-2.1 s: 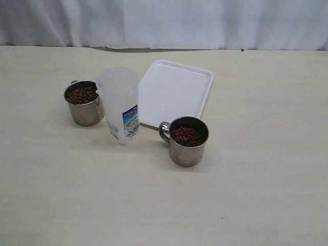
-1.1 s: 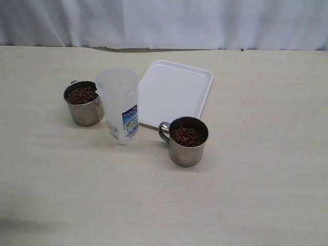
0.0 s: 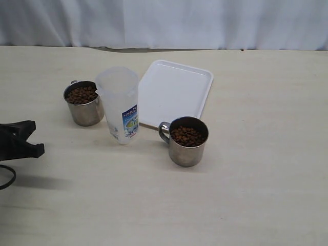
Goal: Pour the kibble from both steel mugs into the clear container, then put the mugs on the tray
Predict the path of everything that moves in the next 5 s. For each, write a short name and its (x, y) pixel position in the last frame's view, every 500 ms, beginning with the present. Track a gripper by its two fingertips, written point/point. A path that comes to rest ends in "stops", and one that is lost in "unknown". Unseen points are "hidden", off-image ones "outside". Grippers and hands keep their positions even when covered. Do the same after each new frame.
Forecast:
steel mug: (84, 103) (84, 103) (84, 103) (84, 103) (84, 103) (84, 103) (86, 102) (93, 99) (97, 97) stops
robot's left gripper: (33, 124)/(33, 124) (48, 136)/(48, 136) (52, 142)/(52, 142) (59, 134)/(67, 142) (59, 113)/(75, 129) (58, 108)/(74, 122) (76, 104)/(89, 120) (87, 91)/(100, 108) (89, 94)/(104, 109) (89, 94)/(104, 109) (88, 92)/(104, 109)

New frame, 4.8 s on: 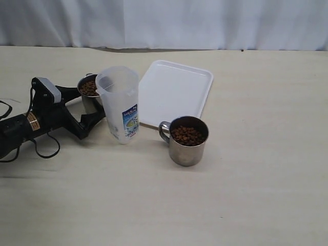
steel mug: (96, 95) (96, 94) (96, 93) (94, 91) (84, 87) (53, 51) (58, 29) (94, 44) (74, 47) (77, 47) (81, 48)
clear plastic container: (120, 105) (120, 105) (120, 105) (120, 105) (120, 105) (120, 105) (120, 105) (120, 105) (100, 99) stops
robot's left gripper: (88, 92)/(104, 109) (92, 91)/(109, 107) (100, 80)/(118, 96) (99, 78)/(115, 92) (91, 76)/(108, 89) (52, 30)/(72, 44) (63, 3)/(85, 26) (99, 30)/(115, 58) (77, 33)/(93, 61) (82, 34)/(97, 62) (88, 35)/(102, 63)

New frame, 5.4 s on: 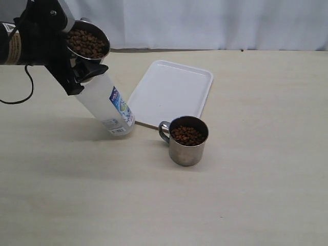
steel mug: (85, 49) (90, 50) (96, 52) (92, 49) (82, 41) (72, 34) (69, 36) (80, 42) (86, 49) stops
clear plastic container: (104, 99) (110, 101) (116, 104) (119, 105) stops
robot's left gripper: (92, 36)/(106, 65) (100, 39)/(113, 68) (107, 41)/(119, 70) (107, 39)/(119, 68) (94, 20)/(109, 52) (74, 15)/(89, 48) (74, 21)/(85, 55) (91, 25)/(97, 60) (95, 35)/(99, 68) (95, 30)/(99, 64) (97, 30)/(99, 63)

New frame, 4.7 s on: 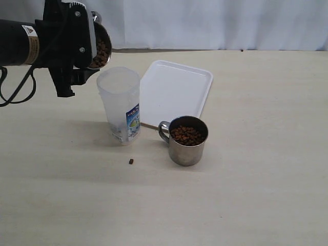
steel mug: (85, 47) (86, 47) (85, 47) (86, 46) (87, 42) (88, 43) (89, 43) (91, 42) (92, 42) (93, 42) (96, 38)
robot's left gripper: (95, 30)/(98, 63) (97, 29)/(98, 63) (97, 30)/(98, 63) (97, 29)/(97, 62) (99, 22)/(98, 56) (101, 26)/(98, 59) (105, 26)/(101, 59) (104, 25)/(99, 57) (104, 25)/(98, 57) (106, 26)/(99, 58) (110, 19)/(102, 51)

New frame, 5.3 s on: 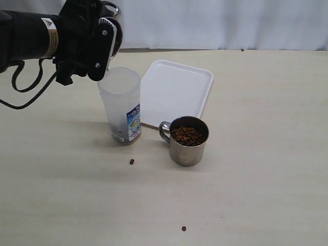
steel mug: (97, 36) (97, 35) (98, 35) (98, 35) (99, 34) (99, 33) (101, 32) (108, 34) (107, 32) (102, 30) (111, 32)
robot's left gripper: (110, 19)/(102, 51) (111, 20)/(101, 50) (112, 20)/(100, 50) (113, 21)/(100, 49) (115, 22)/(100, 49) (116, 23)/(99, 48) (118, 25)/(99, 47) (126, 29)/(105, 49) (130, 30)/(107, 48) (127, 30)/(103, 44) (134, 32)/(109, 46)

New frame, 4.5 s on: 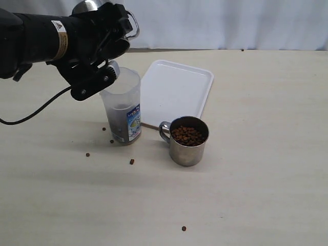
steel mug: (102, 30) (111, 32) (109, 30) (121, 33) (124, 35) (120, 35) (91, 40) (55, 76) (63, 95) (70, 113) (71, 114)
robot's left gripper: (127, 30)/(103, 44) (134, 32)/(109, 46) (134, 32)/(107, 42) (145, 37)/(117, 45) (146, 37)/(118, 45) (153, 35)/(126, 50) (100, 13)/(110, 47) (63, 67)/(82, 82) (71, 97)/(88, 113) stops

